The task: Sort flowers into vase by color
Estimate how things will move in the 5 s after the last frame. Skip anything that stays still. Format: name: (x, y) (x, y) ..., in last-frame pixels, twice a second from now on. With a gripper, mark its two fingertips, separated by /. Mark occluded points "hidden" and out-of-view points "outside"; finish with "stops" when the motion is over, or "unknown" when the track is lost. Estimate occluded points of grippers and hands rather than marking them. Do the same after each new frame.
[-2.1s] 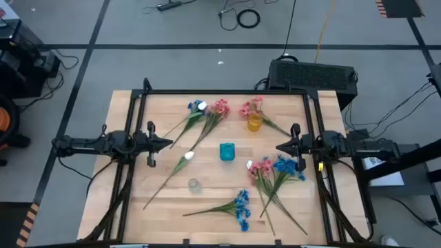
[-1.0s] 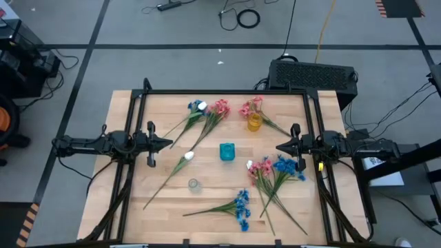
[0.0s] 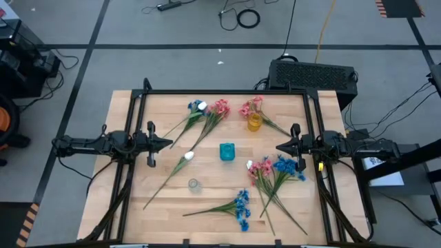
robot's left gripper: (173, 143)/(173, 143) (173, 143)/(173, 143) (173, 143)/(173, 143) (173, 143)/(173, 143) (173, 143)/(173, 143) (173, 142)/(173, 142) (173, 142)/(173, 142) (173, 142)/(173, 142) (173, 143)/(173, 143) (158, 124)/(158, 124) (171, 111)/(171, 111)

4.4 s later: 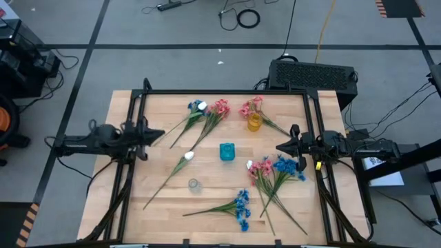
robot's left gripper: (165, 131)/(165, 131) (159, 104)/(159, 104) (194, 130)/(194, 130) (196, 131)/(196, 131) (199, 135)/(199, 135) (198, 130)/(198, 130) (183, 118)/(185, 119) (181, 119)/(184, 123) (181, 123)/(184, 128) (180, 120)/(183, 125) (179, 119)/(183, 123)
robot's right gripper: (276, 148)/(276, 148) (276, 140)/(276, 140) (279, 134)/(279, 134) (292, 105)/(292, 105) (266, 129)/(266, 129) (262, 125)/(262, 125) (257, 128)/(257, 128) (258, 134)/(258, 134) (259, 138)/(259, 138) stops

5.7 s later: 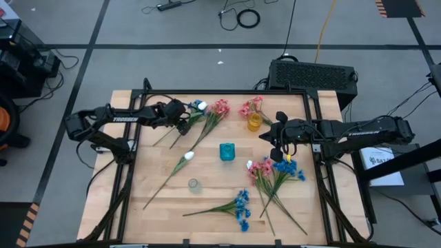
white tulip with green stem: (185, 120) (185, 120) (184, 120) (183, 119) (183, 110) (191, 111) (202, 119) (209, 127) (212, 136) (214, 138) (215, 138)
robot's left gripper: (178, 116)/(185, 122) (181, 119)/(186, 125) (182, 119)/(185, 122) (183, 120)/(183, 120) (181, 114)/(181, 114) (193, 114)/(193, 115) (204, 122)/(204, 123) (212, 131)/(212, 132) (214, 139)/(214, 139) stops
robot's right gripper: (259, 137)/(259, 137) (258, 136)/(258, 136) (258, 136)/(258, 136) (258, 136)/(258, 136) (254, 136)/(254, 136) (248, 136)/(248, 136) (244, 132)/(244, 132) (235, 137)/(235, 137) (223, 139)/(223, 133) (215, 145)/(215, 132) (215, 142)/(215, 135)

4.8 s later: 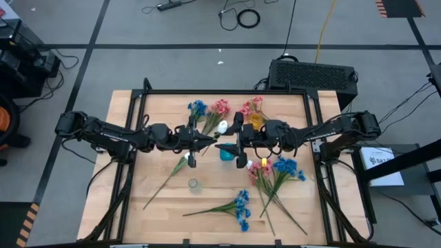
white tulip with green stem: (215, 138) (215, 140) (214, 140) (237, 127) (265, 116) (280, 110) (281, 110) (280, 111) (278, 112) (278, 112) (277, 108)
robot's left gripper: (217, 140)/(217, 141) (217, 140)/(217, 141) (216, 139)/(216, 143) (205, 129)/(207, 141) (202, 130)/(204, 141) (202, 130)/(204, 141) (202, 130)/(206, 141) (203, 124)/(207, 134) (201, 124)/(206, 132) stops
robot's right gripper: (215, 144)/(215, 134) (215, 139)/(215, 138) (215, 139)/(215, 139) (235, 125)/(235, 125) (273, 109)/(273, 109) (277, 111)/(277, 111) (277, 111)/(277, 111) (276, 112)/(276, 112) (275, 112)/(275, 112) (275, 112)/(275, 112) (275, 108)/(275, 108)

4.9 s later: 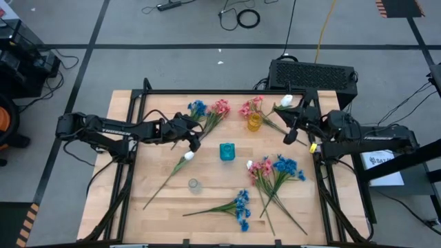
white tulip with green stem: (276, 109) (278, 103) (274, 103) (272, 102) (269, 102) stops
robot's right gripper: (275, 108)/(275, 108) (276, 102)/(276, 102) (273, 102)/(273, 102) (271, 99)/(271, 99) (269, 100)/(269, 100) (267, 101)/(267, 101) (268, 101)/(268, 101) (269, 98)/(269, 98) (269, 98)/(269, 98) (266, 99)/(266, 99) (266, 100)/(267, 99)

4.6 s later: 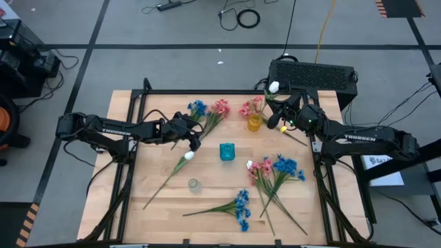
robot's right gripper: (266, 99)/(266, 99) (266, 100)/(267, 99) (264, 103)/(269, 98) (263, 106)/(273, 97) (265, 106)/(275, 97) (265, 107)/(275, 98) (269, 110)/(279, 101) (271, 114)/(281, 107) (268, 123)/(277, 114) (266, 131)/(273, 120) (266, 152)/(268, 141)

